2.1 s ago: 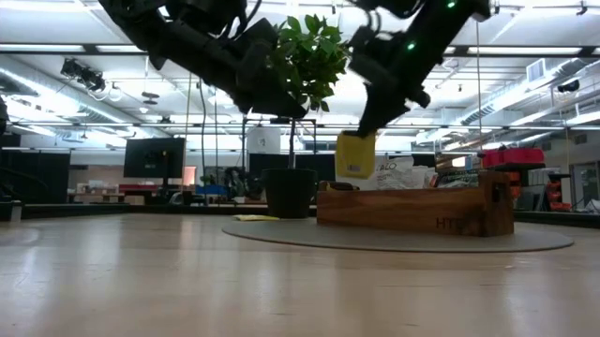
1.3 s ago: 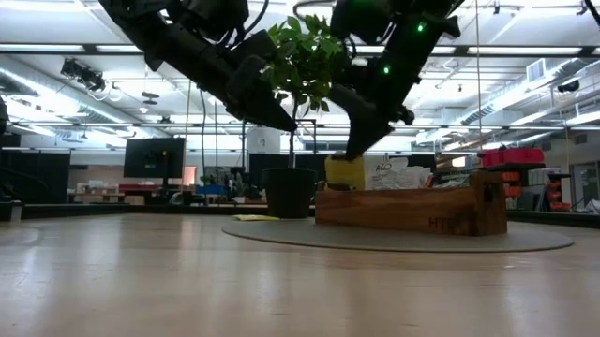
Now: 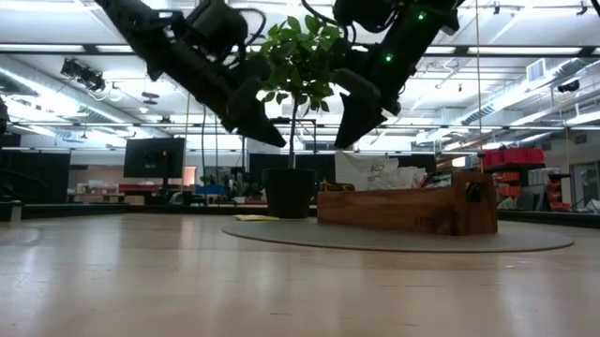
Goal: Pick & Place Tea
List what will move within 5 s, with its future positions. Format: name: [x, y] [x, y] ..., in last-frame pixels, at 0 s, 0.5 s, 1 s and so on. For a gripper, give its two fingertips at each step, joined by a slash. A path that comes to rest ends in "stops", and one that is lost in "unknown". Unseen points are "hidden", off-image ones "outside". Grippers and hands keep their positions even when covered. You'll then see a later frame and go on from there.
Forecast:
yellow tea packet: hidden hidden hidden hidden hidden hidden hidden hidden hidden [59, 214] [122, 205]
robot's left gripper: [283, 144]/[284, 144] [275, 148]/[276, 147] [255, 172]/[254, 169] [203, 165]/[202, 162] [50, 145]/[45, 142] outside outside outside outside [30, 205]/[30, 205] [109, 190]/[109, 190]
robot's right gripper: [339, 145]/[343, 145] [341, 108]/[342, 110] [375, 104]/[374, 107] [382, 102]/[379, 104] [383, 104]/[380, 106] [385, 108]/[382, 111] [385, 109]/[382, 111] [386, 109]/[383, 112] [386, 110]/[383, 113] [391, 97]/[387, 100] [395, 87]/[389, 90]

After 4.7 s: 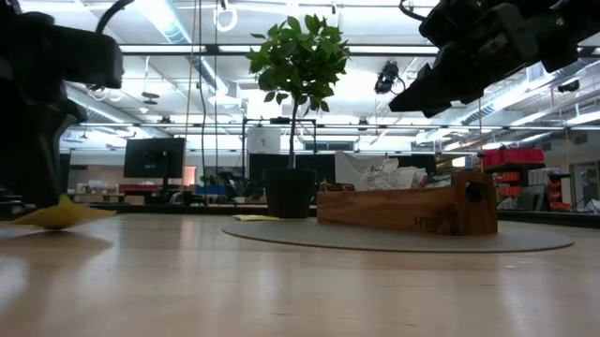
yellow tea packet: [59, 214] [164, 198] [220, 163] [275, 128] [303, 109] [313, 120] [321, 124] [323, 94] [320, 61] [309, 47] [299, 32]
robot's left gripper: [53, 204]/[53, 204] [158, 174]/[158, 174] [253, 116]/[253, 116] [288, 88]/[288, 88] [301, 73]/[301, 73] [314, 71]/[314, 68] [305, 78]/[306, 77] [282, 73]/[281, 67] [269, 95]/[270, 91] [275, 84]/[276, 80] [285, 53]/[287, 48]
robot's right gripper: [394, 104]/[390, 107] [398, 74]/[392, 76] [383, 98]/[367, 97] [341, 104]/[328, 100] [332, 102]/[325, 100] [332, 118]/[331, 118] [342, 128]/[342, 128] [356, 116]/[356, 115] [340, 70]/[340, 70] [328, 58]/[328, 58] [314, 40]/[314, 40]

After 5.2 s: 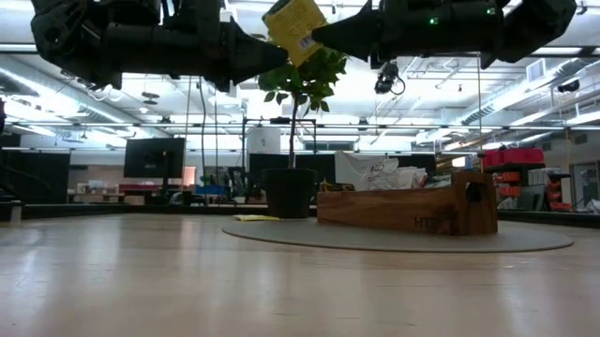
yellow tea packet: [295, 27] [298, 37] [299, 67] [299, 98] [306, 104] [309, 105] [324, 116] [342, 130] [352, 147] [348, 165] [344, 170]
robot's left gripper: [285, 59]/[287, 54] [287, 53]/[287, 51] [286, 79]/[286, 79] [279, 108]/[279, 108] [290, 113]/[290, 113] [290, 115]/[290, 115] [289, 111]/[290, 109] [266, 108]/[266, 106] [259, 110]/[260, 108] stops
robot's right gripper: [314, 36]/[314, 37] [313, 47]/[313, 47] [322, 64]/[323, 69] [342, 61]/[340, 71] [314, 74]/[312, 80] [313, 80]/[313, 81] [326, 97]/[326, 97] [348, 110]/[348, 110] [354, 128]/[354, 128] [348, 151]/[348, 151] [336, 148]/[336, 148]

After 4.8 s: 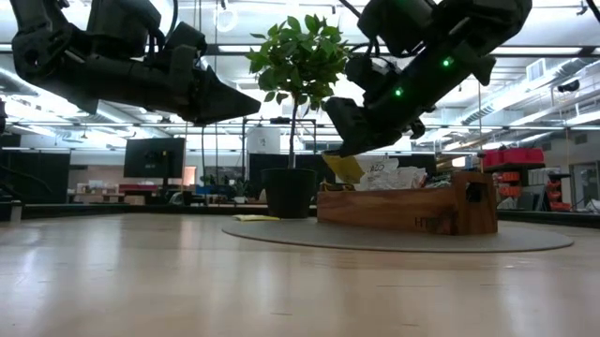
yellow tea packet: [345, 169] [342, 170] [340, 171] [346, 171] [353, 173] [347, 185] [341, 196] stops
robot's left gripper: [259, 110]/[260, 107] [259, 110]/[260, 107] [259, 110]/[260, 108] [259, 110]/[260, 108] [259, 110]/[260, 108] [259, 110]/[260, 108] [259, 110]/[260, 108] [257, 129]/[259, 128] [256, 156]/[261, 158] [248, 169]/[251, 171] [250, 193]/[254, 194]
robot's right gripper: [341, 154]/[341, 154] [337, 150]/[337, 150] [343, 154]/[343, 154] [351, 145]/[351, 145] [357, 151]/[357, 151] [347, 166]/[348, 166] [326, 170]/[338, 171] [322, 140]/[337, 143] [330, 138]/[338, 136] [375, 88]/[374, 96] [382, 96]/[379, 104]

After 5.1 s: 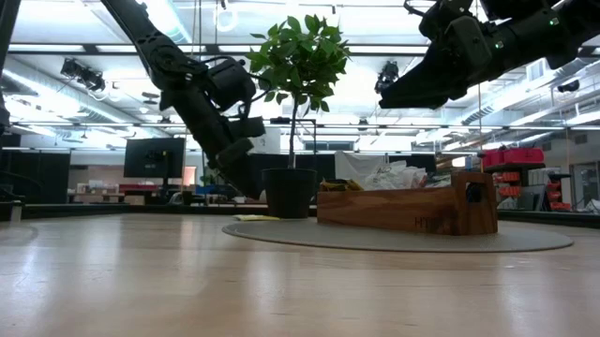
yellow tea packet with lemon picture: [256, 218] [256, 218] [255, 205] [258, 187] [270, 148] [301, 76] [312, 69] [315, 80] [327, 97] [343, 120] [360, 150]
robot's left gripper: [253, 196]/[256, 197] [247, 218]/[250, 221] [248, 219]/[248, 219] [244, 190]/[244, 190] [249, 152]/[249, 152] [288, 67]/[288, 67] [289, 58]/[289, 58] [288, 69]/[288, 69] [289, 106]/[289, 103] [264, 137]/[267, 138] [259, 132]/[263, 136]
robot's right gripper: [382, 96]/[379, 104] [381, 97]/[379, 105] [382, 98]/[380, 107] [385, 106]/[383, 113] [388, 109]/[382, 110] [369, 82]/[362, 78] [340, 61]/[335, 56] [331, 57]/[331, 57] [332, 76]/[332, 76] [354, 100]/[354, 100] [367, 128]/[367, 128]

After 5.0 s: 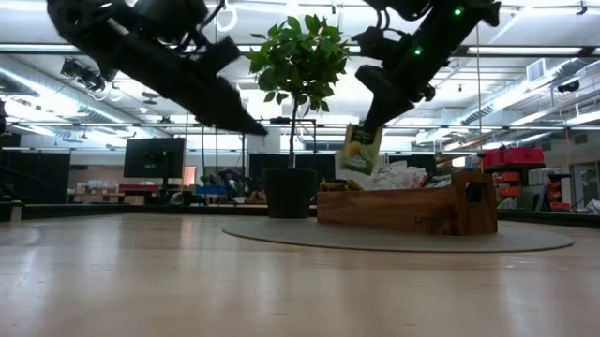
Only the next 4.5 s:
yellow tea packet with lemon picture: [360, 150] [355, 147] [348, 176] [345, 187] [344, 192] stops
robot's left gripper: [259, 132]/[263, 136] [248, 90]/[242, 84] [238, 94]/[232, 86] [238, 93]/[232, 85] [238, 93]/[232, 85] [238, 93]/[233, 86] [239, 94]/[234, 86] [237, 82]/[230, 74] [235, 76]/[227, 68] [216, 65]/[207, 55]
robot's right gripper: [367, 128]/[367, 128] [361, 126]/[361, 126] [350, 153]/[350, 153] [344, 163]/[344, 163] [340, 170]/[342, 169] [326, 159]/[336, 153] [297, 129]/[304, 131] [344, 44]/[336, 61] [393, 57]/[383, 71] [417, 61]/[408, 73]

